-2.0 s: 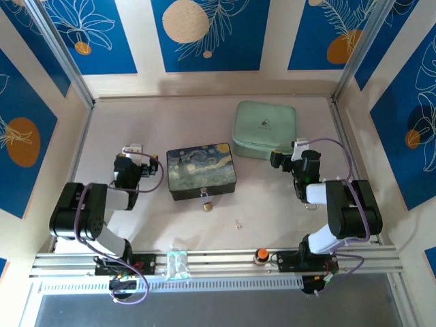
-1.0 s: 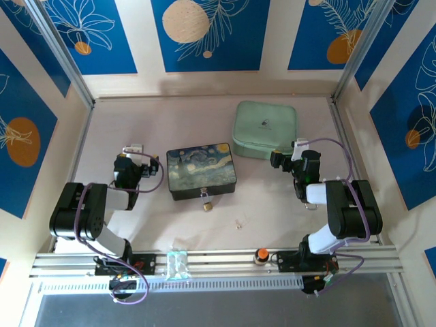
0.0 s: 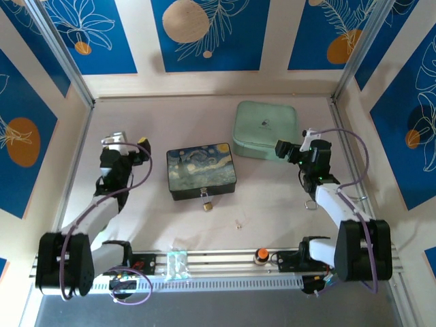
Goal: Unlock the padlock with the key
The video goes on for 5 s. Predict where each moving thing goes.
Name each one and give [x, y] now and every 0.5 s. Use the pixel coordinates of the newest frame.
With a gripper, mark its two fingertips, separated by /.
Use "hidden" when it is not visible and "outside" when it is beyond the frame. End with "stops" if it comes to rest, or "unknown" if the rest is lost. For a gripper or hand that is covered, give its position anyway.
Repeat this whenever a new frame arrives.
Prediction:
small metal key: [238, 224] [238, 224] [238, 224] hidden hidden hidden hidden hidden hidden [240, 204] [232, 202]
robot's left gripper: [119, 144]/[143, 140] [149, 150]/[170, 148] [162, 179]/[182, 179] [164, 196]/[183, 196] [173, 198]/[191, 198] [175, 198]/[192, 197] [175, 199]/[192, 197] [176, 198]/[192, 195] [179, 194]/[195, 190] [200, 196]/[214, 196] [223, 189]/[231, 187]
robot's right gripper: [282, 142]/[305, 146] [267, 158]/[283, 166] [236, 207]/[251, 205] [236, 232]/[250, 227] [239, 232]/[249, 227] [232, 227]/[242, 223] [233, 225]/[242, 222] [234, 227]/[242, 224] [240, 225]/[241, 225] [244, 207]/[244, 207] [236, 203]/[236, 203]

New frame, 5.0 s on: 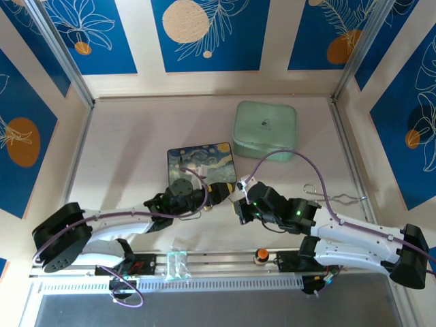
small metal key: [232, 202] [233, 196] [233, 193] [225, 185] [221, 179] [222, 180] [223, 181] [223, 181] [228, 186] [230, 190] [232, 191]
robot's left gripper: [222, 189]/[231, 187] [227, 190]/[231, 189] [233, 190]/[233, 190] [222, 178]/[222, 178] [223, 170]/[223, 170] [225, 169]/[225, 170] [226, 172]/[226, 172] [220, 171]/[226, 173] [202, 183]/[213, 184] [193, 207]/[206, 210] [200, 202]/[213, 206]
robot's right gripper: [236, 203]/[236, 203] [236, 195]/[236, 195] [234, 195]/[238, 193] [229, 187]/[241, 179] [229, 186]/[230, 181] [225, 182]/[227, 179] [224, 179]/[225, 178] [225, 179]/[225, 179] [231, 187]/[231, 187] [233, 193]/[233, 193] [235, 195]/[235, 195]

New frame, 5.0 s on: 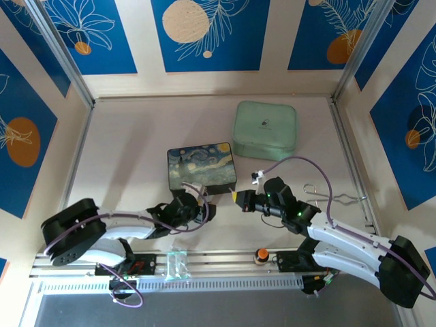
small metal key: [232, 191] [233, 195] [231, 201] [231, 204] [229, 208] [223, 210] [220, 211] [220, 205] [220, 205] [218, 206] [216, 205]
robot's left gripper: [200, 202]/[213, 206] [207, 202]/[213, 203] [207, 201]/[213, 201] [208, 200]/[214, 200] [209, 200]/[212, 200] [213, 201]/[215, 200] [215, 196]/[216, 195] [214, 194]/[216, 193] stops
robot's right gripper: [235, 195]/[235, 195] [237, 197]/[237, 197] [233, 203]/[233, 203] [233, 204]/[233, 204] [233, 211]/[233, 211] [226, 213]/[226, 213] [223, 213]/[223, 213] [222, 208]/[222, 208] [223, 207]/[223, 207] [220, 207]/[220, 207] [216, 206]/[216, 206]

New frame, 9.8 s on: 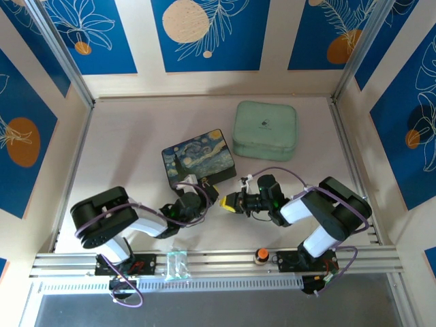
small metal key: [219, 200] [217, 201] [214, 201] [211, 202] [216, 201] [227, 196] hidden hidden hidden [219, 215] [219, 213]
brass padlock: [211, 191] [208, 192] [205, 192] [204, 192] [209, 190] [216, 194] [220, 199] [220, 201] stops
Starry Night tin box: [199, 162] [199, 164] [199, 166] [199, 165] [203, 166] [211, 168] [216, 169] stops
robot's left gripper: [216, 191]/[217, 190] [211, 193]/[213, 191] [209, 192]/[211, 190] [207, 190]/[209, 189] [215, 188]/[217, 187] [220, 194]/[222, 193] [225, 200]/[227, 199] [212, 195]/[219, 192] [217, 195]/[222, 199] [215, 196]/[221, 201] [215, 190]/[219, 193]
robot's right gripper: [222, 201]/[222, 201] [220, 200]/[220, 200] [217, 200]/[217, 200] [212, 202]/[212, 202] [215, 199]/[215, 199] [231, 197]/[231, 197] [244, 200]/[244, 200] [235, 202]/[235, 202] [221, 213]/[221, 213] [219, 216]/[219, 216] [222, 208]/[222, 208]

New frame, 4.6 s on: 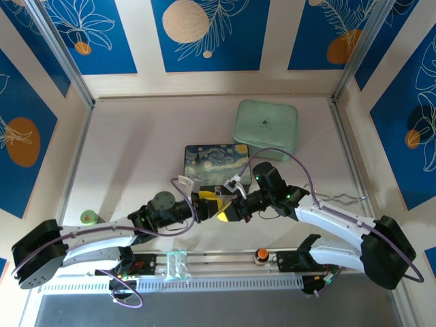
small metal key: [219, 215] [219, 212] [220, 210] [220, 207] [222, 203] [220, 195] [211, 183] [206, 178] [202, 178] [199, 177] [196, 177]
robot's left gripper: [216, 196]/[222, 201] [217, 188]/[222, 191] [228, 190]/[231, 192] [223, 190]/[226, 192] [228, 192]/[228, 192] [221, 181]/[221, 181] [208, 172]/[208, 172] [203, 170]/[203, 170] [199, 170]/[199, 170] [196, 171]/[196, 171] [193, 170]/[193, 170]
robot's right gripper: [219, 216]/[219, 216] [222, 208]/[222, 208] [222, 205]/[222, 205] [222, 205]/[222, 205] [225, 204]/[225, 204] [226, 203]/[229, 200] [222, 188]/[228, 190] [210, 184]/[216, 188] [204, 179]/[207, 181] [198, 177]/[200, 179] [197, 179]/[198, 179]

